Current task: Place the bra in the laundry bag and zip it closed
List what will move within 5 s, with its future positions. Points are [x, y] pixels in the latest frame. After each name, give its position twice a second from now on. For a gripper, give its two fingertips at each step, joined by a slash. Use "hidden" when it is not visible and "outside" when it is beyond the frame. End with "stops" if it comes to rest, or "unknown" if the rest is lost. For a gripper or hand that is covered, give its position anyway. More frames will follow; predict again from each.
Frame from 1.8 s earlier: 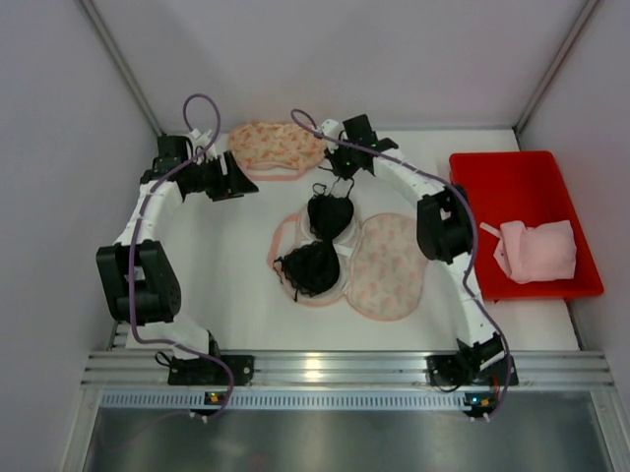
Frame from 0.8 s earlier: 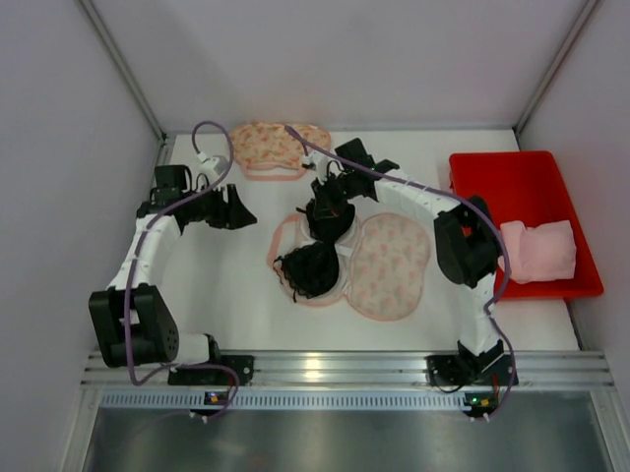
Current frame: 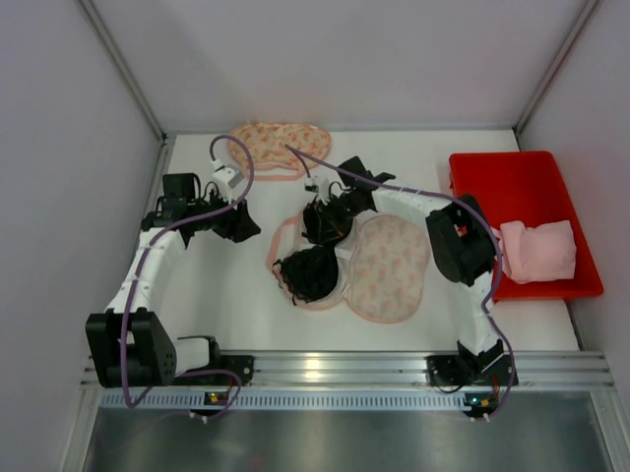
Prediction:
robot's left gripper: [247, 221]/[260, 230] [246, 233]/[259, 244] [264, 275]/[263, 292] [282, 279]/[278, 287] [280, 275]/[275, 284] [278, 280]/[276, 282] [274, 273]/[274, 273] [276, 266]/[276, 266] [302, 242]/[302, 242] [323, 253]/[322, 253] [323, 224]/[331, 242]
robot's right gripper: [320, 242]/[320, 242] [322, 248]/[325, 243] [316, 242]/[324, 228] [326, 220]/[337, 207] [342, 214]/[353, 204] [341, 215]/[353, 204] [342, 217]/[353, 207] [344, 220]/[355, 210] [348, 225]/[360, 217] [355, 223]/[367, 216] [370, 222]/[383, 217]

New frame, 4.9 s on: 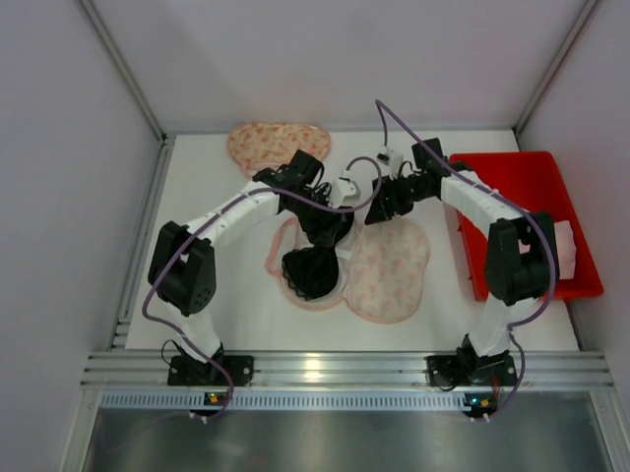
black lace bra: [319, 250] [319, 250] [319, 250] [319, 249] [331, 248] [346, 247] [346, 248] [339, 250] stops
peach floral mesh laundry bag: [353, 265] [353, 265] [353, 265] [354, 260] [362, 250] [357, 247] [351, 249] [343, 251] [341, 252] stops
robot's left gripper: [324, 226]/[331, 243] [268, 174]/[292, 186] [235, 177]/[264, 184] [231, 184]/[261, 190] [230, 199]/[259, 204] [253, 232]/[266, 231] [262, 242]/[273, 240] [270, 246]/[281, 243] [293, 244]/[303, 242] [308, 248]/[318, 245] [310, 248]/[310, 248]
robot's right gripper: [367, 222]/[380, 217] [418, 240]/[436, 242] [421, 274]/[433, 277] [422, 273]/[422, 273] [428, 234]/[428, 234] [390, 214]/[390, 214] [342, 230]/[342, 230] [306, 253]/[310, 252] [363, 202]/[379, 201] [386, 210]/[414, 206] [401, 179]/[427, 176]

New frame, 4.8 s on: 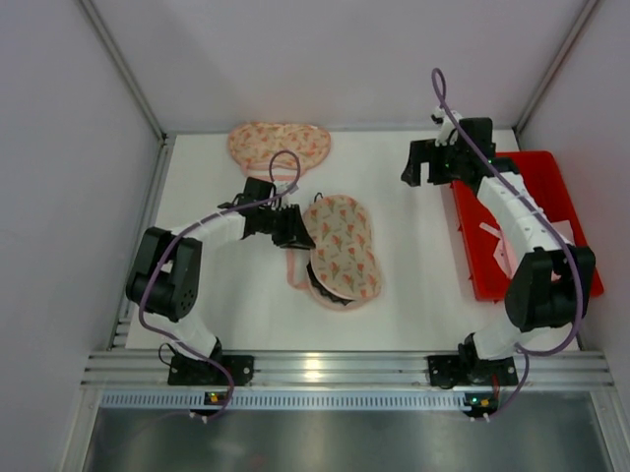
black lace bra: [338, 251] [330, 250] [323, 249] [321, 248] [319, 245] [317, 241] [317, 240] [317, 243] [317, 244] [314, 244] [310, 247]
peach floral mesh laundry bag: [341, 252] [332, 250] [324, 249] [322, 248] [320, 246] [318, 241] [318, 240] [318, 243] [318, 244] [314, 244] [310, 247]
robot's left gripper: [311, 247]/[315, 245] [299, 246]/[299, 246] [296, 248]/[296, 248] [296, 247]/[296, 247] [291, 243]/[293, 243] [282, 180]/[295, 198] [346, 293]/[335, 310] [353, 287]/[341, 303] [344, 287]/[341, 290] [341, 294]/[341, 294] [337, 309]/[337, 309]
robot's right gripper: [402, 178]/[431, 173] [386, 219]/[404, 223] [361, 237]/[372, 243] [348, 262]/[356, 268] [346, 267]/[346, 267] [343, 257]/[343, 257] [341, 265]/[341, 265] [340, 269]/[340, 269] [341, 270]/[341, 270] [340, 266]/[340, 266] [336, 259]/[340, 261]

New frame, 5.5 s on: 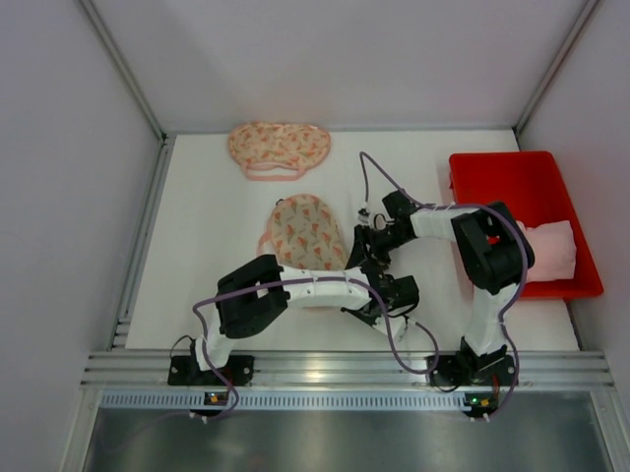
black lace bra: [307, 251] [301, 250] [293, 256] [291, 260] hidden hidden [301, 271] [302, 272] [304, 274] [307, 277] [315, 268]
peach floral mesh laundry bag: [306, 251] [300, 250] [293, 256] [291, 261] [289, 264] [296, 274] [301, 275] [302, 272] [304, 273] [307, 277] [316, 267]
robot's left gripper: [347, 298]/[347, 298] [341, 302]/[341, 302] [336, 309]/[336, 309] [345, 297]/[345, 297] [344, 297]/[344, 297] [341, 298]/[341, 298] [350, 290]/[350, 290] [352, 285]/[352, 285] [342, 288]/[342, 288] [346, 294]/[346, 294] [330, 315]/[330, 315]
robot's right gripper: [345, 272]/[355, 277] [344, 268]/[344, 268] [338, 243]/[344, 246] [347, 265]/[358, 271] [343, 263]/[343, 263] [338, 243]/[345, 247] [349, 254]/[366, 263] [343, 266]/[343, 266] [342, 249]/[343, 249] [348, 256]/[349, 256] [358, 240]/[359, 240]

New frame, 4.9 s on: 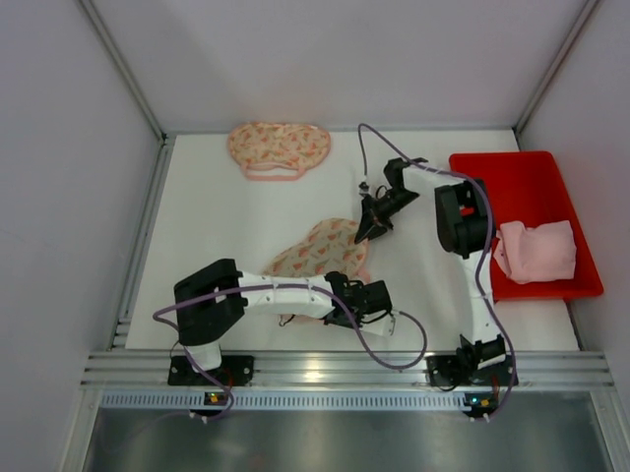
black lace bra: [314, 269] [321, 262] [322, 256] [317, 253] hidden hidden hidden hidden hidden hidden hidden
peach floral mesh laundry bag: [315, 268] [322, 260] [322, 256] [317, 252] [313, 252] [309, 250] [306, 252] [302, 256] [297, 253] [295, 254] [293, 269]
robot's left gripper: [333, 309]/[333, 309] [337, 317]/[337, 317] [345, 293]/[345, 293] [347, 290]/[347, 290] [337, 303]/[337, 303] [345, 298]/[345, 298] [348, 291]/[348, 291] [337, 302]/[337, 302] [349, 281]/[349, 281] [353, 281]/[353, 281] [344, 307]/[344, 307]
robot's right gripper: [357, 243]/[357, 243] [348, 218]/[362, 226] [356, 241]/[370, 250] [340, 268]/[340, 268] [339, 251]/[339, 251] [343, 251]/[356, 260] [340, 264]/[340, 264] [335, 249]/[341, 253] [345, 253]/[359, 261] [343, 256]/[344, 256] [337, 239]/[348, 247]

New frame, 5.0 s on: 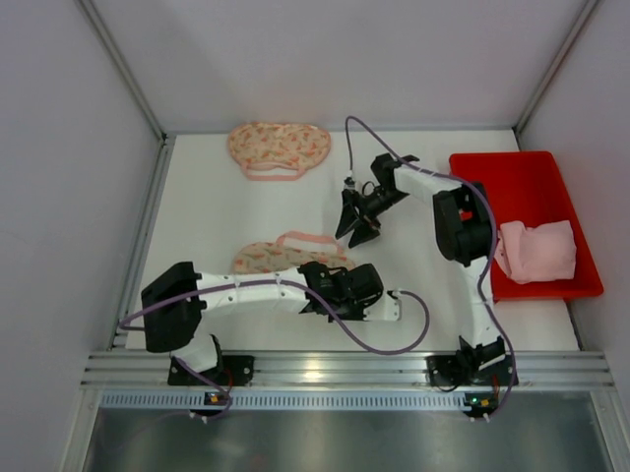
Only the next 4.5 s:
peach floral mesh laundry bag: [293, 269] [291, 260] [293, 262] [296, 268] [303, 273] [325, 243] [362, 194] [387, 187] stops
robot's left gripper: [344, 307]/[344, 307] [350, 271]/[350, 271] [352, 270]/[352, 270] [346, 288]/[346, 288] [351, 297]/[350, 320] [309, 236]/[321, 252] [285, 229]/[300, 238] [284, 234]/[299, 241] [279, 229]/[295, 236] [271, 229]/[288, 234]
robot's right gripper: [337, 239]/[348, 247] [345, 257]/[360, 268] [342, 254]/[342, 254] [342, 254]/[342, 254] [353, 252]/[353, 252] [375, 240]/[375, 240] [410, 179]/[410, 179] [414, 166]/[439, 152] [372, 177]/[398, 162] [354, 212]/[369, 201]

